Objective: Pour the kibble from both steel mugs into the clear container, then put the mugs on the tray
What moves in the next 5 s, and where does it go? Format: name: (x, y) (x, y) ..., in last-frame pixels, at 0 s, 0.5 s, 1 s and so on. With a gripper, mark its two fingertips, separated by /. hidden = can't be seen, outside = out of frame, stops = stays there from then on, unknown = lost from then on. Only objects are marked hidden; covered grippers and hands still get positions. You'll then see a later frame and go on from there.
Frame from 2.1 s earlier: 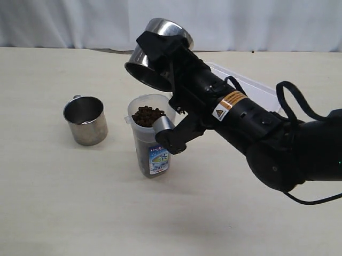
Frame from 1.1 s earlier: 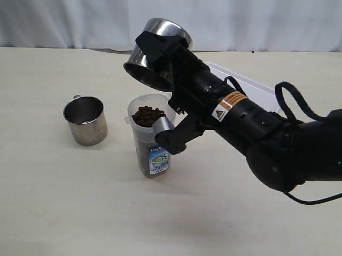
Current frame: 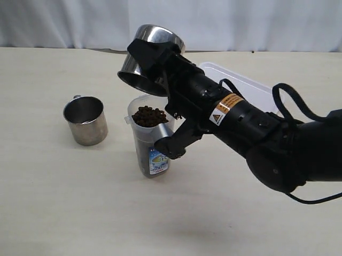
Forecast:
steel mug: (151, 61) (195, 60) (238, 59) (269, 63) (259, 81) (262, 86) stops
robot's right gripper: (154, 68)/(137, 46) (207, 36)/outside (277, 39)/(310, 31) (249, 67)/(275, 62) (245, 84)/(268, 81) (251, 83)/(275, 81) (249, 84)/(276, 82) (259, 81)/(288, 79) (327, 96)/(330, 95) outside outside

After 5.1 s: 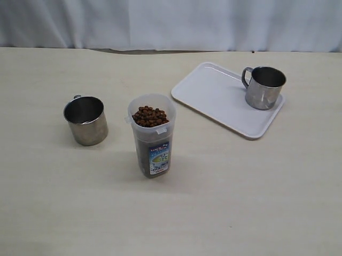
steel mug: (85, 121) (85, 121) (85, 121) (85, 121) (85, 121) (85, 121) (85, 121) (85, 121) (86, 121) (93, 121) (96, 121)
robot's left gripper: outside outside outside outside outside (46, 145)/(46, 145) (39, 139)/(40, 140) (53, 128)/(72, 144) (72, 113)/(88, 133) (98, 99)/(114, 120) (99, 100)/(113, 119)

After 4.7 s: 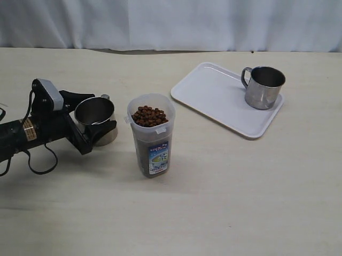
steel mug: (96, 121) (94, 99) (88, 45) (118, 44) (139, 51) (157, 54) (176, 57) (184, 58) (171, 45) (170, 30) (213, 32)
robot's left gripper: (99, 100)/(114, 119) (86, 79)/(103, 96) (91, 23)/(108, 41) (123, 24)/(137, 43) (148, 32)/(154, 50) (174, 34)/(179, 51) (193, 40)/(200, 57) (194, 40)/(201, 57) (176, 28)/(180, 44) (183, 10)/(187, 26) (216, 7)/(218, 28)

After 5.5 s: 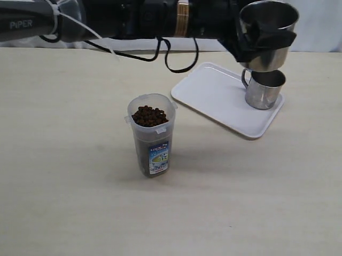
steel mug: (267, 36) (252, 52) (240, 67) (237, 76) (238, 68) (225, 59) (225, 57) (226, 55) (227, 65) (224, 80) (223, 89)
clear kibble container: (152, 135) (152, 135) (152, 138) (153, 142) stops
robot's left gripper: (279, 5)/(295, 31) (258, 27)/(279, 44) (245, 46)/(266, 61) (242, 56)/(261, 71) (242, 48)/(262, 64) (229, 38)/(246, 56) (235, 34)/(252, 52) (232, 33)/(247, 53) (235, 44)/(248, 64) (232, 61)/(244, 80) (230, 70)/(242, 89)

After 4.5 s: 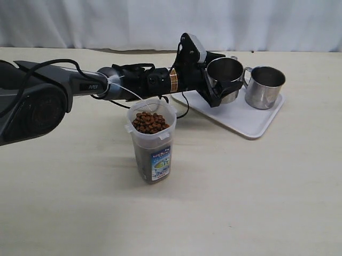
steel mug: (224, 80) (223, 89) (222, 89) (223, 89) (223, 93) stops
robot's left gripper: (232, 61)/(244, 80) (230, 70)/(242, 89) (229, 70)/(241, 89) (229, 69)/(241, 89) (231, 69)/(243, 90) (233, 68)/(245, 91) (243, 54)/(254, 79) (258, 33)/(264, 63) (263, 19)/(263, 19) outside outside

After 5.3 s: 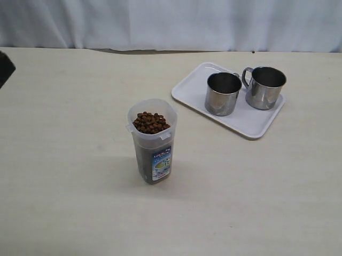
robot's left gripper: (10, 58)/(10, 58) outside outside outside outside outside stops

